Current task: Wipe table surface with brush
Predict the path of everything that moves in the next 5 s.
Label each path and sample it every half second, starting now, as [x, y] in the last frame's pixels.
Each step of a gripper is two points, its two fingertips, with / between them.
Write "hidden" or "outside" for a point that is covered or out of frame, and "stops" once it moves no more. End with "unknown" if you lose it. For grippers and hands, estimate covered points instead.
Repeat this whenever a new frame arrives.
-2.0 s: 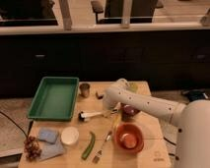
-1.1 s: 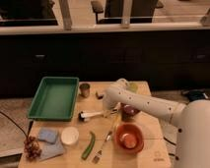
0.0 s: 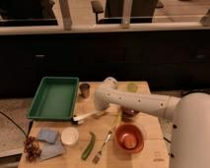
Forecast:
white dish brush: [89, 115] [88, 115] [90, 113] [95, 110] [98, 107] [95, 105] [91, 106] [98, 109] [107, 104] [98, 103] [93, 107]
robot's right gripper: [96, 113]/[96, 112] [95, 113]/[95, 112] [99, 110]/[98, 109] [102, 108]/[102, 106] [109, 103]/[109, 102] [108, 97]/[107, 96] [98, 102]/[98, 101] [107, 106]/[107, 105] [117, 101]/[116, 100] [106, 100]/[105, 99] [99, 105]/[98, 104]

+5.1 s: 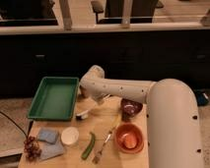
white dish brush: [92, 108] [101, 106] [111, 104] [108, 107] [106, 110] [104, 113] [111, 106] [106, 103] [102, 101] stops
robot's right gripper: [99, 106]/[99, 105] [113, 107]/[112, 106] [119, 101]/[118, 100] [105, 99]/[105, 98] [100, 106]/[100, 105] [114, 108]/[113, 107] [118, 101]/[117, 100] [110, 98]/[110, 97] stops

